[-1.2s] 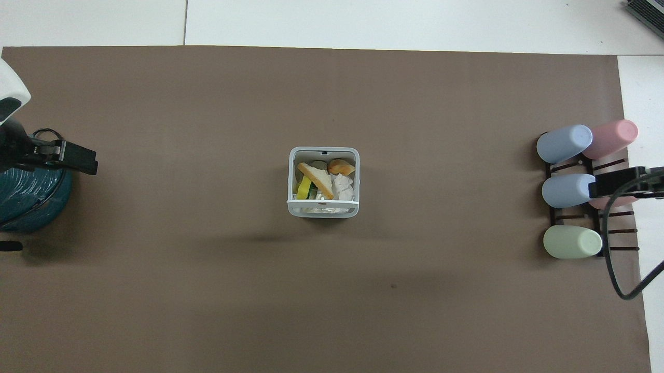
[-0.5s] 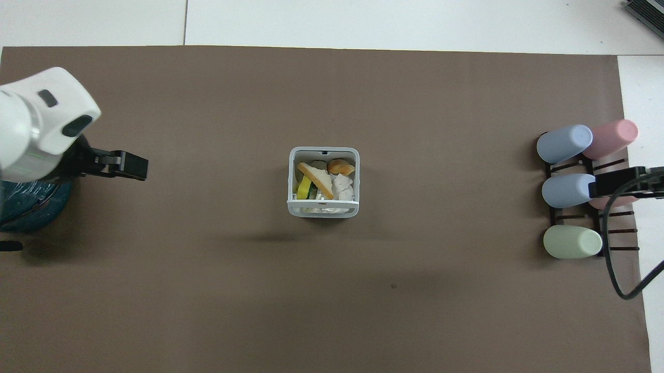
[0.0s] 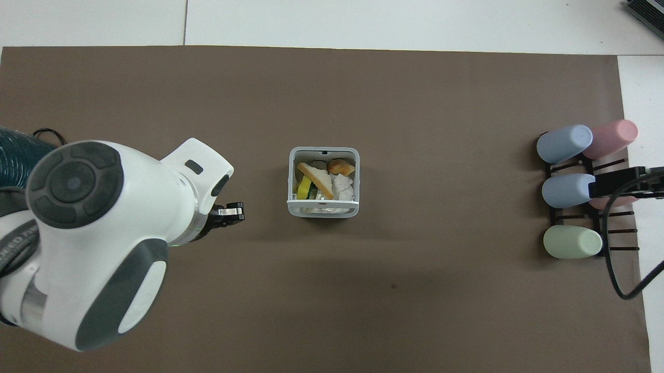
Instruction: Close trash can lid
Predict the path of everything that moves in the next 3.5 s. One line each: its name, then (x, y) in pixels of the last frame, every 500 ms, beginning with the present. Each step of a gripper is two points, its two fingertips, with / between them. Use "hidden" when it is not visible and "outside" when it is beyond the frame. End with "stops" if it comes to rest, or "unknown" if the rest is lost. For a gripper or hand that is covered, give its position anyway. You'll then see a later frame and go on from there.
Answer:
white trash can lid: (324, 205) (324, 204) (324, 195) (324, 181) stops
robot's left gripper: (221, 218)/(206, 220) (284, 228)/(283, 229) (312, 195)/(312, 195) (311, 169)/(310, 169) (317, 162)/(317, 162) (314, 159)/(309, 162) (213, 145)/(173, 154) (80, 147)/(22, 148)

